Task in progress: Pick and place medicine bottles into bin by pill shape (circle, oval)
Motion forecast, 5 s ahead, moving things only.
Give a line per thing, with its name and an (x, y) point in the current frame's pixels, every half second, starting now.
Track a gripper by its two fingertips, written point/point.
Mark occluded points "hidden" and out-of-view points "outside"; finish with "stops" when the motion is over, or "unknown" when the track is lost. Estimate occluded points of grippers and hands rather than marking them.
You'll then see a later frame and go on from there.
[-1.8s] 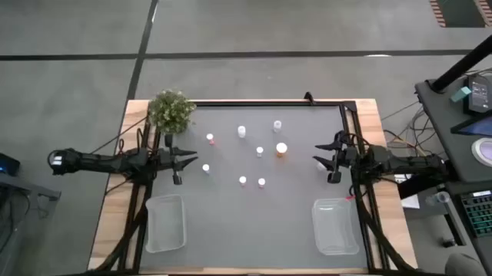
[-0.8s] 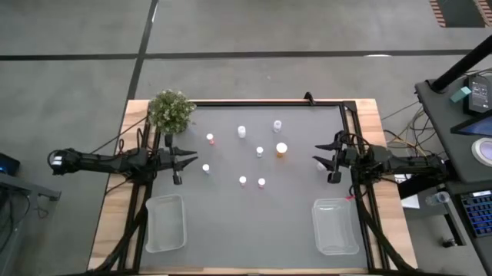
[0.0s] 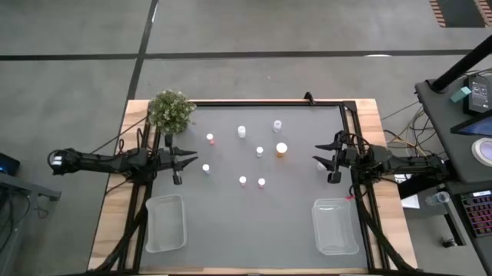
robot's left gripper: (198, 155)/(199, 158) (198, 155)/(199, 158) (198, 155)/(199, 158) (198, 155)/(199, 158) (198, 155)/(199, 158) (198, 155)/(199, 158) (198, 155)/(199, 158) (189, 144)/(190, 147) (181, 139)/(182, 142) (175, 133)/(176, 136) (187, 130)/(188, 133)
robot's right gripper: (311, 158)/(312, 149) (311, 158)/(312, 149) (311, 158)/(312, 149) (311, 158)/(312, 149) (311, 158)/(312, 149) (311, 158)/(312, 149) (311, 157)/(312, 149) (312, 154)/(313, 147) (312, 154)/(313, 146) (321, 141)/(323, 133) (312, 134)/(313, 128)

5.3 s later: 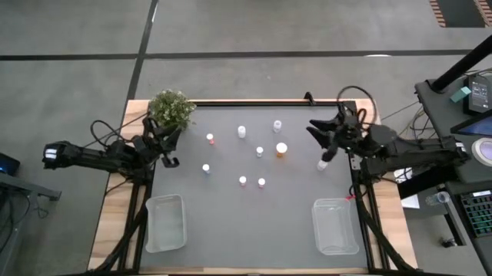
robot's right gripper: (298, 131)/(301, 126) (284, 130)/(288, 126) (283, 130)/(285, 128) (282, 138)/(284, 137) (278, 145)/(289, 138) (276, 149)/(288, 141) (275, 151)/(285, 144) (277, 150)/(284, 145) (280, 155)/(287, 150) (289, 191)/(296, 185) (321, 220)/(328, 213)

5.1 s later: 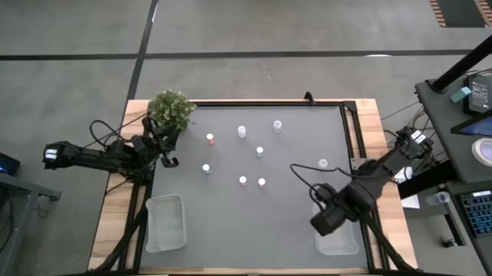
robot's left gripper: (184, 128)/(186, 131) (184, 128)/(186, 131) (184, 128)/(186, 131) (184, 128)/(186, 131) (184, 128)/(186, 131) (184, 128)/(186, 131) (183, 127)/(185, 131) (183, 127)/(185, 130) (186, 129)/(188, 132) (197, 133)/(197, 136) (215, 133)/(216, 136)
robot's right gripper: (327, 220)/(335, 213) (332, 217)/(340, 210) (329, 221)/(336, 215) (326, 220)/(334, 213) (327, 219)/(337, 211) (326, 221)/(335, 212) (288, 206)/(294, 195) (278, 189)/(281, 176) (266, 181)/(267, 168) (275, 164)/(276, 151) (288, 157)/(289, 145)

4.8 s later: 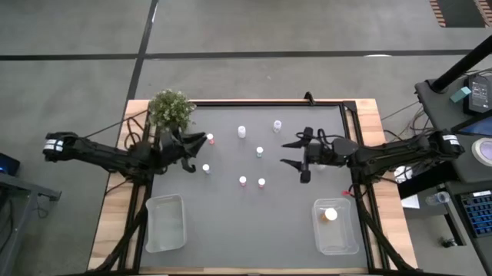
robot's left gripper: (206, 133)/(207, 136) (231, 135)/(232, 137) (253, 142)/(255, 145) (263, 149)/(264, 152) (263, 147)/(265, 150) (261, 143)/(265, 151) (260, 142)/(263, 151) (258, 143)/(261, 151) (258, 145)/(261, 153) (259, 148)/(261, 152) (260, 150)/(262, 155)
robot's right gripper: (281, 158)/(282, 146) (298, 155)/(298, 144) (301, 157)/(301, 146) (309, 158)/(309, 147) (322, 160)/(321, 148) stops

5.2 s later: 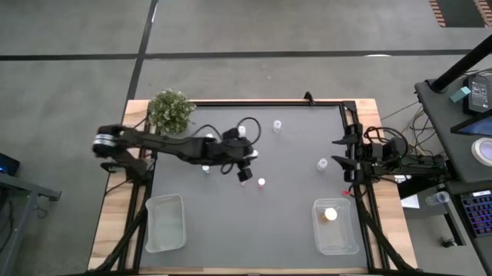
small teal bottle with white cap: (254, 155) hidden hidden hidden hidden hidden hidden hidden (171, 208) hidden (171, 208)
robot's left gripper: (253, 150)/(255, 155) (209, 195)/(210, 199) (169, 207)/(171, 212) (173, 207)/(175, 211) (173, 203)/(175, 207) (174, 203)/(175, 208) (173, 203)/(176, 210) (172, 205)/(174, 211) (171, 206)/(173, 212) (180, 197)/(182, 203) (204, 174)/(206, 181)
robot's right gripper: (324, 157)/(324, 145) (324, 155)/(325, 143) (323, 154)/(323, 143) (323, 154)/(323, 142) (323, 154)/(323, 143) (323, 154)/(323, 143) (323, 154)/(323, 143) (323, 154)/(323, 143) (323, 154)/(323, 143) (323, 154)/(323, 143) (317, 149)/(318, 138)

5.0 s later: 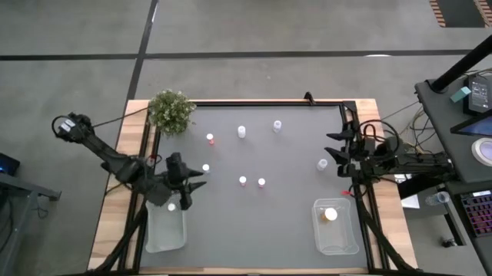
robot's left gripper: (204, 174)/(206, 181) (217, 150)/(218, 158) (221, 142)/(222, 150) (211, 124)/(214, 132) (204, 120)/(207, 128) (201, 121)/(204, 128) (199, 121)/(203, 129) (193, 123)/(196, 131) (185, 122)/(189, 130) (181, 122)/(185, 129) (180, 121)/(184, 129)
robot's right gripper: (317, 149)/(318, 138) (301, 149)/(302, 139) (281, 151)/(283, 142) (262, 149)/(266, 140) (251, 138)/(257, 131) (242, 124)/(249, 119) (263, 120)/(271, 115) (272, 118)/(279, 113) (273, 117)/(281, 111) (272, 123)/(283, 116) (274, 127)/(283, 121)

